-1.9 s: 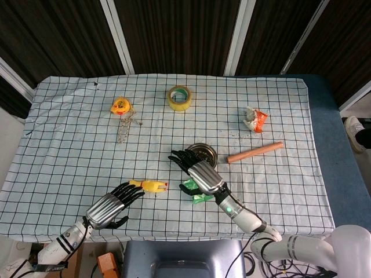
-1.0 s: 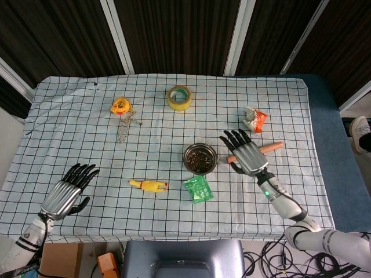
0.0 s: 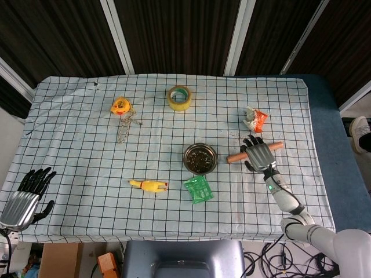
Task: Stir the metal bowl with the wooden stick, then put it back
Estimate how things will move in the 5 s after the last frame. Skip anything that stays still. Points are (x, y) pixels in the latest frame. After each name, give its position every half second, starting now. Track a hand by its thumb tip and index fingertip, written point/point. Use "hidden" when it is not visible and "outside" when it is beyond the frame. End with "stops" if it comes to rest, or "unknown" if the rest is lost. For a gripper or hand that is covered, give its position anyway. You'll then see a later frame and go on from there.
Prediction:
wooden stick: (255, 152) (255, 152) (253, 151) (242, 148) (251, 145) (258, 152) (262, 156) (267, 158) (270, 159) (269, 159) (271, 162)
left robot hand: (53, 201)/(56, 172) (52, 202)/(56, 173) (50, 202)/(53, 172) (48, 203)/(52, 174) (47, 203)/(51, 174) (47, 203)/(51, 174) (48, 203)/(52, 174) (47, 204)/(51, 175) stops
right robot hand: (245, 162)/(241, 147) (242, 161)/(239, 148) (240, 158)/(238, 148) (235, 145)/(238, 135) (251, 140)/(257, 140) (260, 147)/(264, 147) (265, 154)/(262, 149) (270, 156)/(267, 151) (269, 155)/(265, 148) (268, 154)/(261, 149) (265, 156)/(261, 152)

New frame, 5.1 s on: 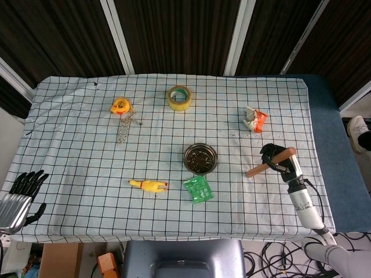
wooden stick: (271, 162) (274, 163) (252, 153) (208, 147) (201, 150) (198, 151) (195, 149) (198, 150) (203, 138) (252, 145) (270, 156)
left robot hand: (45, 203)/(48, 174) (45, 203)/(48, 174) (45, 203)/(49, 174) (41, 203)/(43, 174) (41, 204)/(44, 174) (41, 204)/(43, 175) (38, 203)/(40, 173) (38, 203)/(40, 173) (39, 202)/(43, 172) (46, 202)/(50, 172) (49, 203)/(54, 174)
right robot hand: (264, 157)/(261, 152) (271, 162)/(265, 156) (249, 153)/(243, 149) (198, 149)/(195, 142) (192, 150)/(188, 144) (188, 152)/(185, 146) (185, 150)/(182, 144) (188, 151)/(185, 144) (192, 147)/(190, 140) (234, 153)/(234, 146) (252, 162)/(252, 153)

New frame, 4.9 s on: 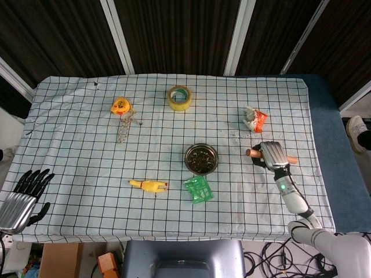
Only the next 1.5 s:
wooden stick: (272, 156) (265, 156) (263, 153) (263, 153)
right robot hand: (253, 162)/(253, 153) (250, 165)/(248, 150) (250, 167)/(245, 140) (250, 166)/(242, 138)

